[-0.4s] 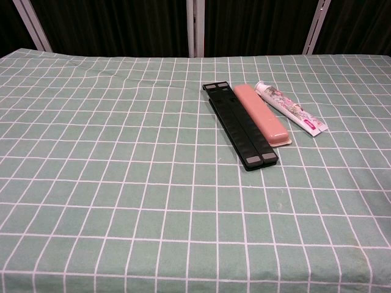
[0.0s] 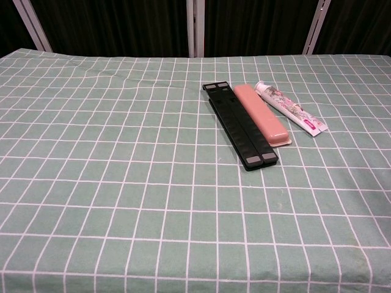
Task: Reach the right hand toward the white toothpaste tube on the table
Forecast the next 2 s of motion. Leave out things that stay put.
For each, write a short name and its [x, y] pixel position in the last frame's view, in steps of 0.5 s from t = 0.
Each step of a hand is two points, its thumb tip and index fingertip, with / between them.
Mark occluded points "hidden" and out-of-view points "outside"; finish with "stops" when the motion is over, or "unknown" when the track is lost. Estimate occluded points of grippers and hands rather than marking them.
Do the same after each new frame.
right robot hand: outside [353, 106]/[343, 62] [295, 115]/[289, 66] [276, 116]/[270, 73] [266, 103]/[261, 79]

